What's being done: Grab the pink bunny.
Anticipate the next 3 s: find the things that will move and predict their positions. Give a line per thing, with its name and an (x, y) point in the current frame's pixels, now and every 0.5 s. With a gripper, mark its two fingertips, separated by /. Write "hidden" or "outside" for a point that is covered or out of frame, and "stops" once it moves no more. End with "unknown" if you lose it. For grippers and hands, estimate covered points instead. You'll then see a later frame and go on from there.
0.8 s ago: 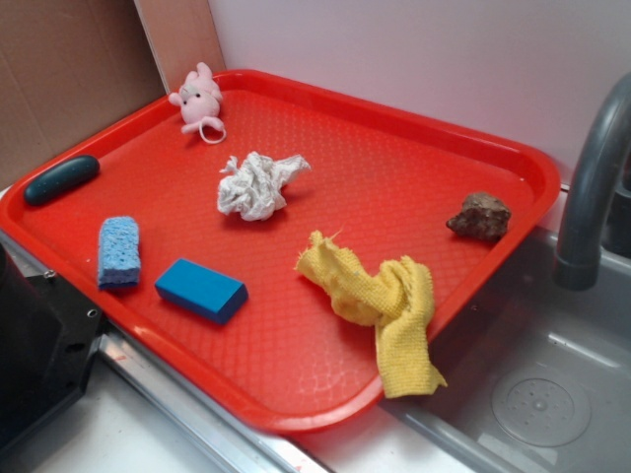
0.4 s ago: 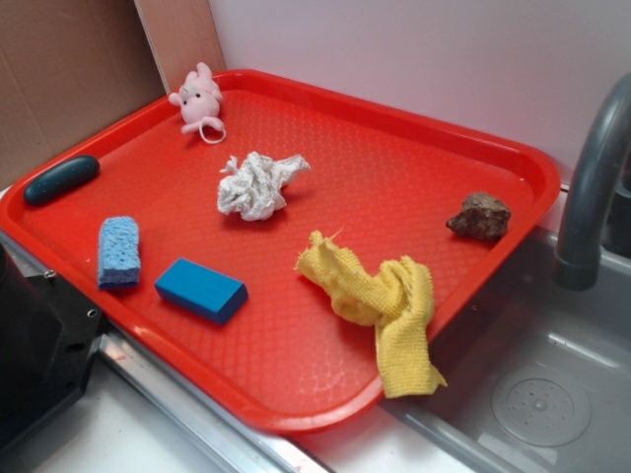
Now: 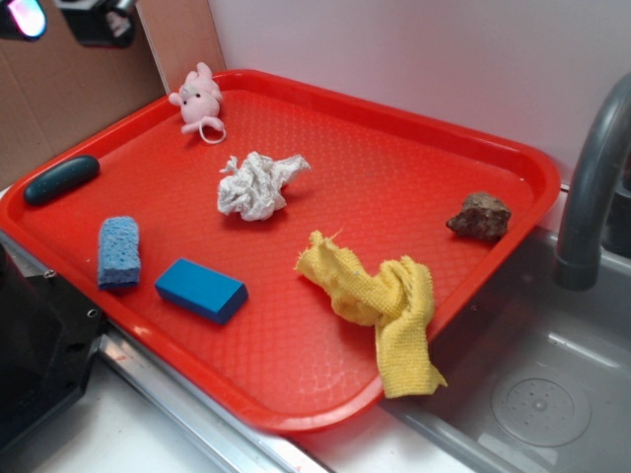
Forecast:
pink plush bunny: (199, 102) (199, 102) (199, 102) (199, 102) (167, 69) (126, 28) (102, 3)
robot's right gripper: (31, 38)/(104, 46) (108, 60)/(176, 47) (120, 69)/(186, 53) (166, 109)/(225, 96) (191, 116)/(234, 106) (135, 34)/(183, 32) (105, 3)/(154, 3)

